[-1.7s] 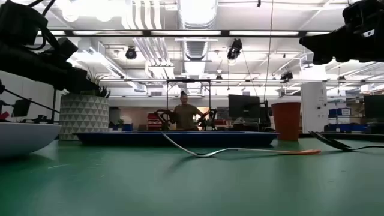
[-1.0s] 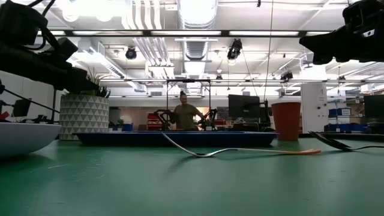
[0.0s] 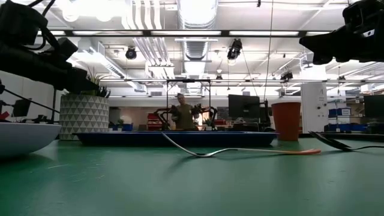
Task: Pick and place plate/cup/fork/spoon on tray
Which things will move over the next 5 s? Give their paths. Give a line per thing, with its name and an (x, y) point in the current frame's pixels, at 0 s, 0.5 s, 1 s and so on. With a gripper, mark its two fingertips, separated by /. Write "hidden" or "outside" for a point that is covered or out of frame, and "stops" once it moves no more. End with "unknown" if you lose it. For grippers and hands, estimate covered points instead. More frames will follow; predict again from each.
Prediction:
robot's left gripper: (96, 91)/(96, 91) (96, 91)/(96, 91) (96, 91)/(96, 91) (96, 91)/(96, 91) (96, 91)/(96, 91) (96, 91)/(96, 91) (96, 91)/(96, 91) (96, 91)/(96, 91) (96, 91)/(96, 91) (105, 71)/(105, 71) (105, 71)/(105, 71)
robot's right gripper: (302, 50)/(302, 50) (302, 50)/(302, 50) (302, 50)/(302, 50) (302, 50)/(302, 50) (302, 50)/(302, 50) (302, 50)/(302, 50) (301, 50)/(301, 50) (300, 38)/(300, 38) (300, 34)/(300, 34) (291, 49)/(291, 49) (282, 40)/(282, 40)

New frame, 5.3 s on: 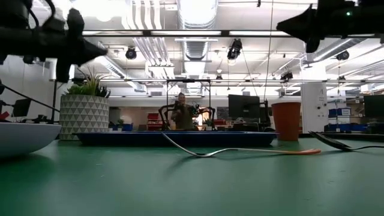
orange cup: (286, 121) (286, 121) (286, 121) (286, 121) (286, 121) (286, 121) (282, 117) (271, 105) (253, 102) (237, 107) (231, 116)
robot's left gripper: (109, 54)/(109, 54) (124, 23)/(124, 23) (134, 12)/(134, 12) (133, 13)/(133, 13) (130, 6)/(130, 6) (129, 5)/(129, 5) (129, 5)/(129, 5) (129, 4)/(129, 4) (128, 3)/(128, 3) stops
robot's right gripper: (270, 36)/(270, 36) (264, 42)/(264, 42) (277, 66)/(277, 66) (275, 91)/(275, 91) (271, 96)/(279, 98) (272, 109)/(280, 110) (276, 114)/(279, 114) (269, 101)/(269, 101) (243, 89)/(243, 89) (227, 99)/(227, 99) (224, 111)/(224, 111)

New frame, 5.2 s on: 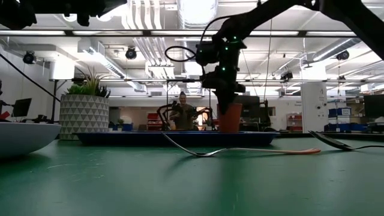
robot's left gripper: (126, 1)/(126, 1) (126, 1)/(126, 1) (126, 2)/(126, 2) (138, 12)/(138, 12) (158, 3)/(158, 3) (181, 28)/(181, 28) (125, 59)/(125, 59) (66, 64)/(66, 64) (0, 25)/(0, 25) outside outside
robot's right gripper: (224, 113)/(224, 113) (223, 110)/(226, 110) (215, 71)/(217, 72) (244, 47)/(243, 49) (271, 40)/(269, 42) (282, 15)/(280, 16) outside outside stops

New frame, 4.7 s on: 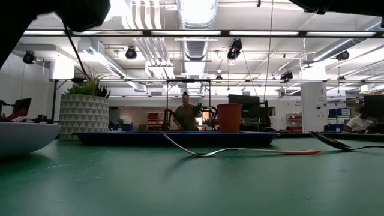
pale lavender plate: (15, 139) (15, 139) (15, 119) (15, 100) (15, 81) (68, 70) (122, 58) (175, 47) (157, 84) (151, 111) (149, 123)
robot's left gripper: outside outside outside outside outside outside outside (179, 23)/(179, 23) (159, 78)/(159, 78) (154, 115)/(154, 115) (152, 122)/(152, 122)
robot's right gripper: outside outside outside outside outside/(281, 1) (288, 2)/(286, 4) outside outside outside stops

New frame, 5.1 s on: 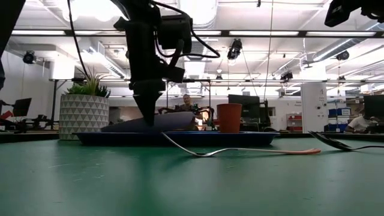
robot's left gripper: (150, 124)/(150, 124) (143, 129)/(143, 129) (139, 122)/(139, 124) (171, 100)/(172, 100) (176, 123)/(176, 123) (173, 135)/(173, 135) (173, 132)/(173, 132) (189, 88)/(189, 88) (174, 54)/(174, 54) (139, 40)/(139, 40) (125, 44)/(125, 44)
robot's right gripper: outside outside outside outside outside outside outside outside outside (275, 9)/(270, 15) outside/(278, 4)

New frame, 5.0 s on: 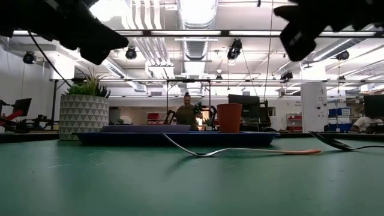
metal fork with orange handle: (241, 149) (241, 149) (241, 149) (241, 149) (241, 149) (241, 149) (245, 149) (235, 73) (239, 10) (259, 6) (254, 7)
robot's left gripper: (125, 44)/(125, 44) (124, 47)/(124, 47) (126, 43)/(126, 43) (128, 41)/(128, 41) (130, 33)/(130, 33) (133, 19)/(133, 19) (133, 15)/(133, 15) (134, 6)/(134, 6) outside outside outside
robot's right gripper: outside/(278, 4) (287, 59)/(282, 65) (266, 85)/(261, 87) (246, 111)/(240, 112) (237, 128)/(232, 123) (234, 160)/(230, 155) (230, 157)/(230, 157) (227, 75)/(227, 75) outside outside outside

